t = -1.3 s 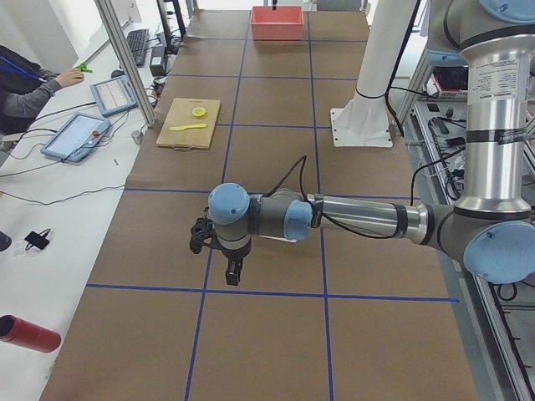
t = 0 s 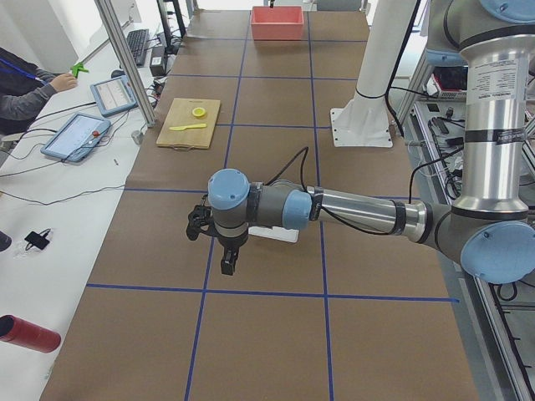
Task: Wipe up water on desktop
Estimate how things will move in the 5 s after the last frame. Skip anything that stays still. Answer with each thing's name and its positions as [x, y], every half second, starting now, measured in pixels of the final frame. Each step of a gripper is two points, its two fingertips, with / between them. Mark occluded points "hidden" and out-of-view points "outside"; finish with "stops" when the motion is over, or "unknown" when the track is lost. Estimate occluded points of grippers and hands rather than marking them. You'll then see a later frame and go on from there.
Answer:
dark grey cloth: hidden hidden hidden [259, 216] [259, 216] [259, 216] [259, 216] [259, 216] [257, 213] [253, 208] [242, 188]
robot's left gripper: [231, 270]/[238, 241] [223, 261]/[232, 233] [205, 250]/[219, 224] [200, 240]/[216, 216] [221, 229]/[229, 204] [240, 218]/[245, 195] [245, 212]/[249, 199] [247, 209]/[249, 203] [249, 206]/[249, 205] [243, 199]/[243, 198] [229, 179]/[229, 179]
robot's right gripper: [270, 6]/outside [264, 4]/outside [264, 4]/outside [262, 3]/outside [262, 2]/outside [261, 3]/outside stops

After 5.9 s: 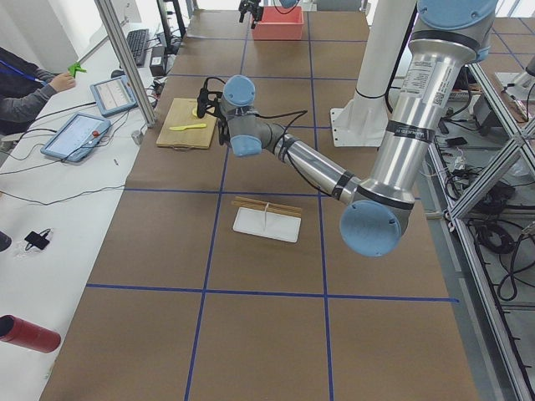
dark grey cloth: [230, 132] hidden hidden hidden hidden hidden hidden hidden [254, 71] [241, 58] [236, 50]
robot's left gripper: [224, 123]/[224, 122] [237, 92]/[237, 91] [258, 75]/[259, 75] [268, 70]/[269, 69] [271, 67]/[272, 67] [272, 66]/[272, 66] [271, 67]/[272, 66] [269, 69]/[270, 64] [251, 86]/[259, 65] [222, 108]/[229, 87] [204, 160]/[214, 140]
robot's right gripper: [251, 28]/[240, 22] [253, 47]/[238, 41] [264, 62]/[246, 57] [272, 75]/[254, 70] [276, 80]/[259, 76] [274, 81]/[263, 79] [268, 80]/[268, 80] [267, 79]/[267, 79] [252, 66]/[251, 65] [236, 49]/[236, 49] [232, 33]/[232, 33]

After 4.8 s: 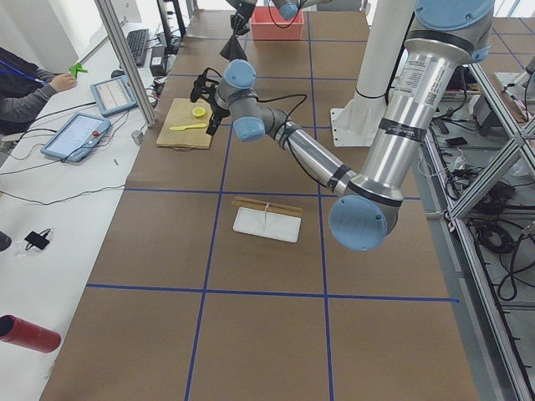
dark grey cloth: [234, 51] [239, 49] [244, 48] [250, 48] [261, 56] [269, 60] [269, 54] [268, 49] [266, 61] [264, 73] [264, 77]
robot's left gripper: [209, 131]/[218, 110] [198, 189]/[211, 168] [212, 258]/[222, 231] [238, 294]/[242, 263] [241, 296]/[245, 265] stops
robot's right gripper: [232, 41]/[232, 40] [235, 30]/[235, 30] [239, 29]/[238, 28] [247, 28]/[247, 28] [266, 35]/[266, 35] [274, 58]/[274, 58] [273, 54]/[273, 54] [271, 34]/[271, 33] [262, 34]/[262, 34] [257, 64]/[257, 63] [265, 83]/[265, 83]

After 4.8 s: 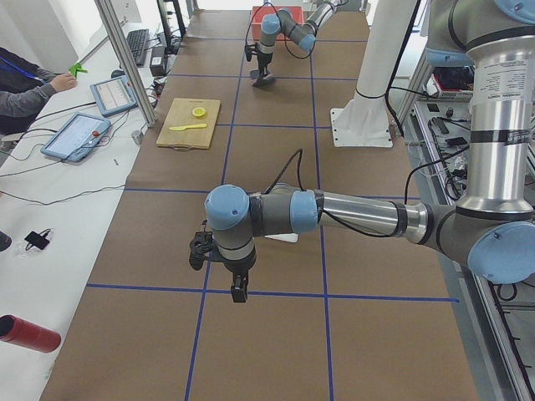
dark grey cloth: [262, 79] [266, 76] [270, 69] [272, 54] [272, 49] [273, 55] [276, 66] [280, 76] [277, 65] [272, 46] [270, 25]
robot's right gripper: [260, 78]/[260, 78] [271, 78]/[271, 78] [277, 53]/[277, 52] [276, 33]/[275, 33] [267, 33]/[267, 32] [263, 50]/[263, 50] [270, 77]/[269, 76] [276, 72]/[276, 72] [276, 49]/[276, 49] [271, 26]/[271, 26] [269, 5]/[269, 5]

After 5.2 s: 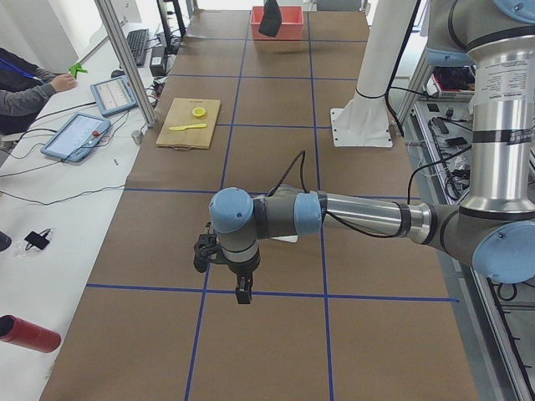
dark grey cloth: [270, 18] [280, 14] [289, 10] [294, 12] [293, 20] stops
robot's right gripper: outside outside outside outside outside outside outside [279, 0]/outside stops

